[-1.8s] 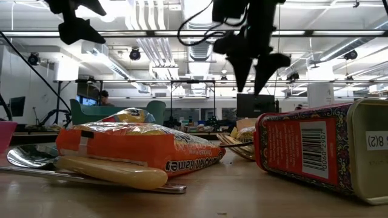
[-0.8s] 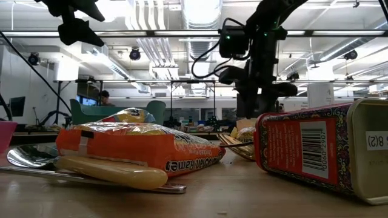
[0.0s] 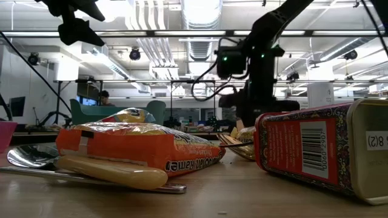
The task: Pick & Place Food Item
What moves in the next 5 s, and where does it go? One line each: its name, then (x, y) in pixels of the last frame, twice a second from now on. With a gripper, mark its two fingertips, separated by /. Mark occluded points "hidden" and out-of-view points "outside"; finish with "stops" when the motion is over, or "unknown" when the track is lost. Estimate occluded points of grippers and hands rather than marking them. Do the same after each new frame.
robot's left gripper: (104, 46)/(104, 22) (100, 48)/(100, 24) (100, 49)/(99, 25) (98, 51)/(97, 28) stops
robot's right gripper: (250, 141)/(264, 141) (250, 142)/(258, 141) (250, 140)/(254, 140) (249, 141)/(260, 139) (256, 138)/(263, 137) (256, 141)/(262, 140) (253, 145)/(260, 144) (259, 148)/(262, 147) (258, 145)/(258, 145) (236, 125)/(236, 125) (240, 100)/(240, 100)

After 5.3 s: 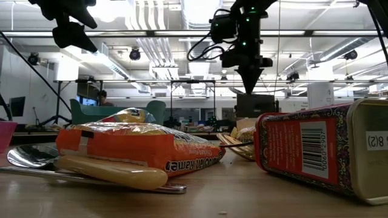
metal spoon: (255, 92) (268, 91) (277, 94) (278, 107) (279, 112) hidden hidden hidden hidden hidden hidden
robot's right gripper: (249, 93)/(249, 93) (265, 91)/(265, 91) (273, 93)/(274, 93) (278, 107)/(278, 107) (273, 116)/(273, 116) (274, 124)/(274, 124) (271, 126)/(271, 126) (271, 128)/(271, 128) (276, 130)/(276, 130) (279, 138)/(279, 138) (279, 142)/(279, 142)

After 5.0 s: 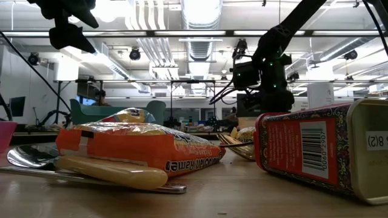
yellow and clear snack bag: (258, 139) (258, 139) (258, 139) (258, 139) (258, 139) (258, 139) (258, 139) (258, 139) (258, 138) (257, 134) (256, 120)
robot's right gripper: (279, 142)/(279, 142) (275, 139)/(275, 139) (275, 134)/(278, 135) (271, 113)/(276, 116) (254, 90)/(260, 97) (242, 95)/(254, 102) (240, 116)/(251, 119) (241, 127)/(251, 129) (241, 145)/(247, 144) (243, 136)/(243, 136) (235, 102)/(235, 102)

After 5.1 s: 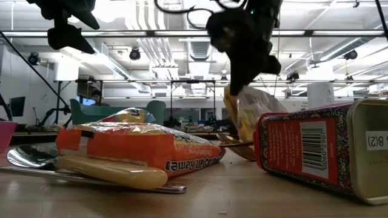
yellow and clear snack bag: (255, 116) (247, 94) (264, 74) (317, 65) (348, 68) (347, 90) (343, 104) stops
robot's left gripper: (94, 54)/(98, 30) (94, 54)/(98, 30) (94, 54)/(98, 30) (94, 54)/(98, 31) (94, 54)/(98, 31) (94, 54)/(98, 31) (94, 54)/(98, 31) (94, 54)/(98, 32) (94, 54)/(98, 32) (94, 54)/(98, 32) (100, 49)/(104, 24)
robot's right gripper: (234, 94)/(234, 94) (240, 63)/(240, 63) (262, 44)/(262, 44) (308, 36)/(308, 36) (349, 33)/(349, 33) (357, 47)/(357, 47) (328, 72)/(328, 72) (320, 67)/(321, 68) (309, 54)/(310, 67) (359, 29)/(346, 58) outside

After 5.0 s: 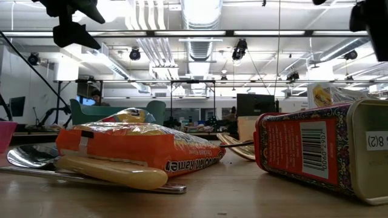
small dark box: hidden hidden hidden hidden hidden (351, 73) (278, 54) (230, 46) (207, 33) (193, 20) (186, 9)
robot's left gripper: (100, 49)/(104, 24) (100, 49)/(104, 24) (100, 49)/(103, 25) (100, 49)/(103, 25) (100, 49)/(103, 25) (105, 44)/(109, 18) (117, 35)/(122, 10) (125, 40)/(136, 19) (151, 23)/(163, 3) (171, 19)/outside (172, 21)/(187, 0)
robot's right gripper: outside outside outside outside outside (323, 70)/(327, 81) (246, 43)/(266, 55) (217, 38)/(236, 51) (198, 23)/(212, 39) (189, 12)/(201, 30) (182, 1)/(193, 21)

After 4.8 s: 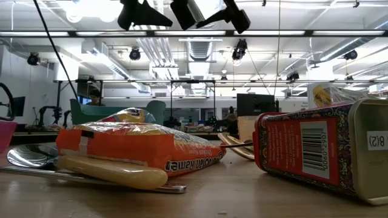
small dark box: (187, 12) (183, 4) (182, 3) (182, 2) (179, 1) (170, 0) (150, 3) (127, 15) (122, 41) (123, 59) (124, 74)
robot's left gripper: (173, 23)/(187, 2) (174, 17)/outside (173, 15)/(185, 0) (176, 9)/(182, 3) outside outside outside (111, 10)/(114, 3) (109, 36)/(112, 31) (116, 65)/(120, 61) (116, 67)/(122, 64)
robot's right gripper: (184, 6)/(196, 25) outside/(192, 19) outside/(189, 14) outside/(189, 13) outside/(188, 9) outside/(189, 8) outside/(193, 5) stops

